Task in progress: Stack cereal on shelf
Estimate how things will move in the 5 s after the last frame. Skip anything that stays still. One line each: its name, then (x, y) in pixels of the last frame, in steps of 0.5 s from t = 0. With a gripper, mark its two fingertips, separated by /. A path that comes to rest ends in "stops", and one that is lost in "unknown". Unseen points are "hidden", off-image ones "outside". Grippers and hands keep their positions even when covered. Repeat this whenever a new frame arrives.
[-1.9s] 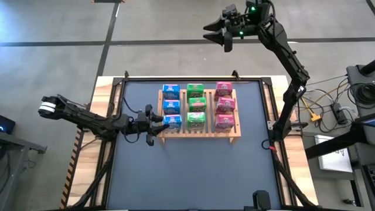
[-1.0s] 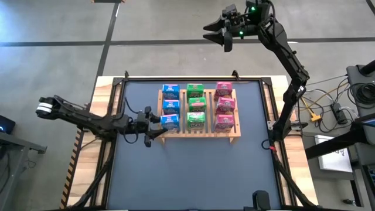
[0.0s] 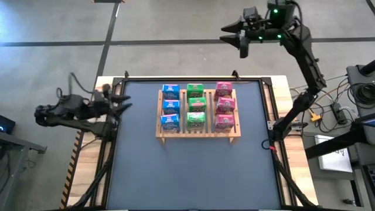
robot's left gripper: (133, 99)/(134, 104) (118, 93)/(118, 93) (123, 96)/(123, 96) (127, 100)/(127, 100) (132, 105)/(132, 105) (143, 112)/(143, 112) (145, 113)/(145, 113) (146, 114)/(146, 114) (147, 116)/(147, 116) (149, 118)/(149, 118) (149, 119)/(149, 119)
robot's right gripper: (220, 38)/(221, 30) (236, 49)/(238, 44) (250, 63)/(252, 61) (276, 69)/(276, 69) (266, 80)/(266, 80) (255, 88)/(255, 88) (248, 96)/(248, 96) (242, 99)/(242, 99) (239, 105)/(239, 105) (236, 111)/(236, 111) (236, 111)/(236, 111)

